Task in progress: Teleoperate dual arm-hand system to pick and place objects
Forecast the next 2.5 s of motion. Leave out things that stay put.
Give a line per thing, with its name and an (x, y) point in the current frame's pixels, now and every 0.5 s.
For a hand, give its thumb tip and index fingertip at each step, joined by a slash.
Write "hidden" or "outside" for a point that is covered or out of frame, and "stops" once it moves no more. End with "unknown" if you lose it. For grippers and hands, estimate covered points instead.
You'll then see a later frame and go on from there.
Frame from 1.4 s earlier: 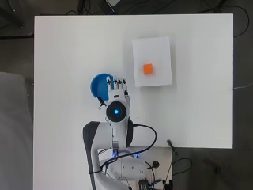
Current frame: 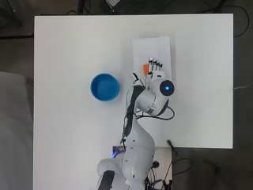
orange cube: (148, 69) (148, 67) (119, 63) (100, 85) (104, 85) hidden
white robot hand: (133, 73)/(151, 57) (141, 69)/(151, 60) (114, 67)/(121, 55) (96, 93)/(99, 78) (100, 91)/(104, 78) (91, 81)/(104, 58)

